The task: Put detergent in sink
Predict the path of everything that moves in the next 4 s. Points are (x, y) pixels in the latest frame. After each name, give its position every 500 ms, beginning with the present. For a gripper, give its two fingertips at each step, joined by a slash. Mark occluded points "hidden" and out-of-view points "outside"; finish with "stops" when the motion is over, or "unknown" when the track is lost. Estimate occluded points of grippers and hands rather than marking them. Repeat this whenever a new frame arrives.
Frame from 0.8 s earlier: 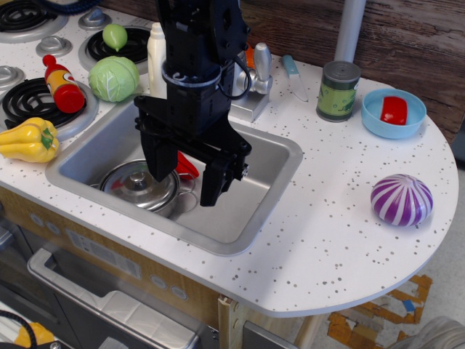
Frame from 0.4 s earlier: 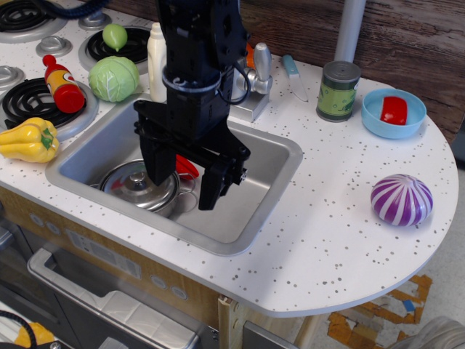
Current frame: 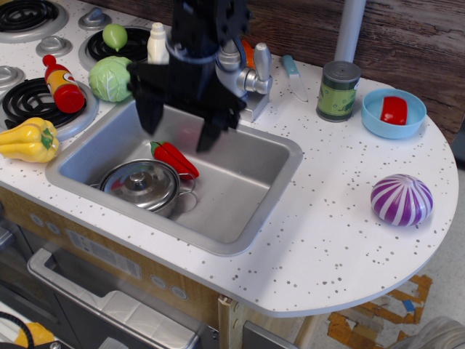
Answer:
white detergent bottle: (159, 64) (159, 64) (159, 64) (158, 64) (153, 66) (172, 87) (208, 123) (237, 157) (237, 188)
black robot gripper: (150, 133)/(203, 151) (134, 71)/(181, 88) (131, 47)/(173, 62) (128, 53)/(167, 66) (135, 58)/(166, 67) (159, 79)/(187, 86) (196, 112)/(223, 118) (225, 145)/(252, 151) (226, 173)/(253, 184)

